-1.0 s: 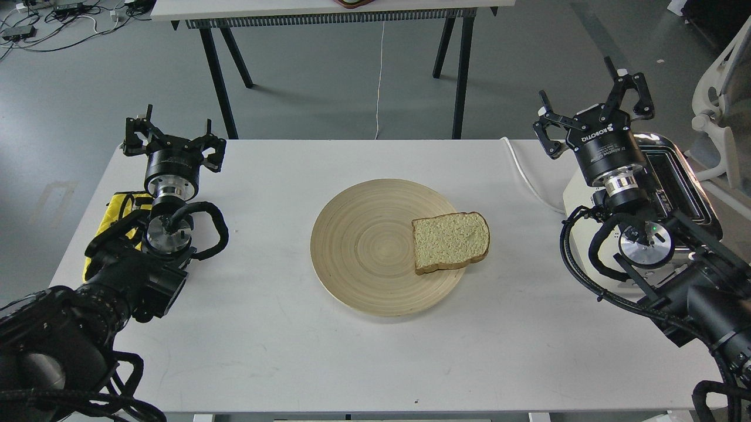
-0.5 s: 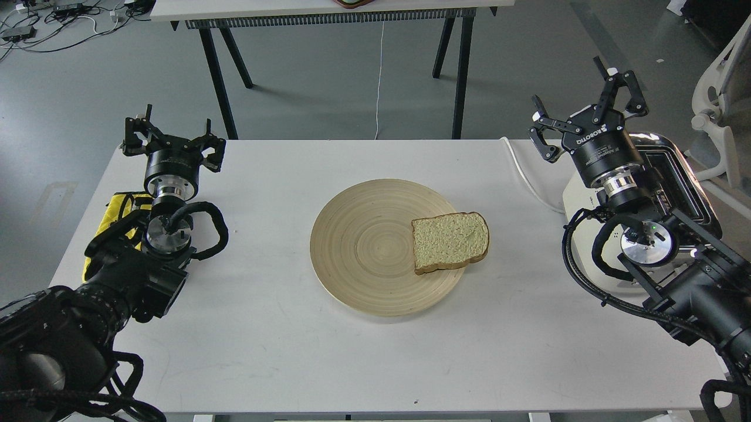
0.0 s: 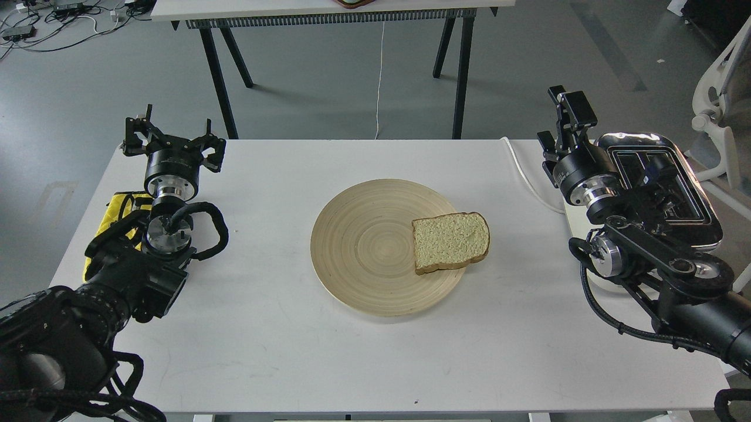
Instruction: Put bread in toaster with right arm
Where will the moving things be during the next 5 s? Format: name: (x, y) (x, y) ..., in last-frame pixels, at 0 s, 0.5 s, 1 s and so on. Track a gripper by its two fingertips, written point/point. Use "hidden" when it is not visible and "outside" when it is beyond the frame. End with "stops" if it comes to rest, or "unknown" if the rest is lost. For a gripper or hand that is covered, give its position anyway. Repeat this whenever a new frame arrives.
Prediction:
slice of bread: (449, 241) (449, 241) (449, 241) (451, 231) (493, 183) (613, 142) (698, 125) (685, 144) (673, 162) (657, 174) (638, 179)
robot's right gripper: (555, 94)/(544, 134) (510, 192)/(527, 219) (479, 219)/(488, 234) (480, 229)/(480, 229) (520, 158)/(520, 158) outside (746, 92)/(746, 92) (728, 119)/(728, 119) (708, 137)/(708, 137) (672, 154)/(699, 161) (686, 94)/(723, 107)

